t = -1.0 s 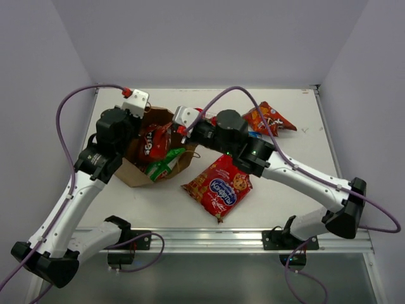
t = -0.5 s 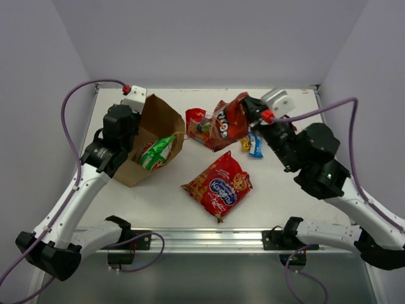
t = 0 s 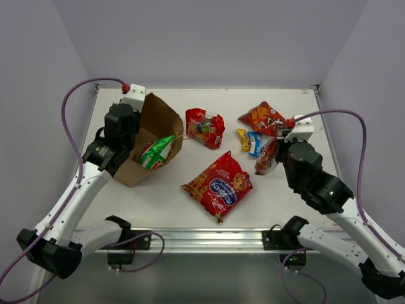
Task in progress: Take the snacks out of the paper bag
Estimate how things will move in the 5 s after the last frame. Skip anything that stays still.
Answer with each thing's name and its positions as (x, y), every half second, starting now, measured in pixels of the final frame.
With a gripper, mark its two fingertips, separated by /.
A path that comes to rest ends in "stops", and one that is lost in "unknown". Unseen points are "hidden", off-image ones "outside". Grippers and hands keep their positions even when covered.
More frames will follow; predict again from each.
brown paper bag: (147, 140) (151, 142) (151, 143) (152, 145) (153, 148) (154, 150) (154, 151) (151, 147) (144, 140) (141, 136) (140, 134)
red Doritos bag with white back label: (269, 155) (279, 170) (283, 153) stops
green cassava chips bag: (155, 153) (156, 155) (156, 157) (156, 162) (156, 167) (155, 168) (158, 163) (161, 147) (192, 125) (227, 76) (228, 100)
robot's left gripper: (126, 113)/(126, 113) (127, 112)/(127, 112) (129, 113)/(129, 113) (133, 113)/(133, 113) (138, 116)/(138, 116) (141, 116)/(141, 116) (141, 116)/(141, 116) (135, 116)/(135, 116) (132, 116)/(132, 116) (125, 115)/(125, 115) (129, 116)/(129, 116)
robot's right gripper: (282, 136)/(283, 136) (304, 158)/(305, 158) (310, 125)/(327, 137) (214, 128)/(232, 114) (163, 159)/(167, 134) (165, 176)/(164, 152) (165, 164)/(165, 163) (183, 140)/(183, 140) (231, 125)/(231, 124) (248, 82)/(248, 82) (233, 104)/(236, 103)

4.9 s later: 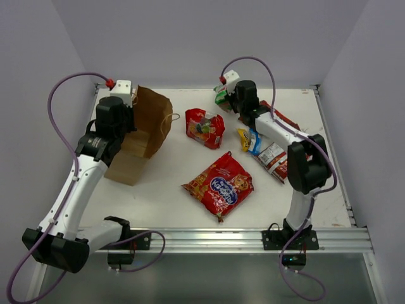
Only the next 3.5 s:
brown paper bag: (139, 135) (144, 127) (145, 121) (143, 120) stops
robot's left gripper: (129, 116)/(129, 116) (133, 107)/(133, 107) (131, 99)/(131, 99) (117, 99)/(132, 96) (91, 91)/(119, 88) (62, 125)/(96, 123) (68, 132)/(101, 129) (75, 131)/(107, 128)
robot's right gripper: (235, 100)/(236, 99) (234, 95)/(257, 87) (261, 114)/(287, 110) (266, 128)/(291, 125) (297, 128)/(326, 126) (328, 148)/(360, 147) (329, 157)/(360, 156) (327, 157)/(359, 156)

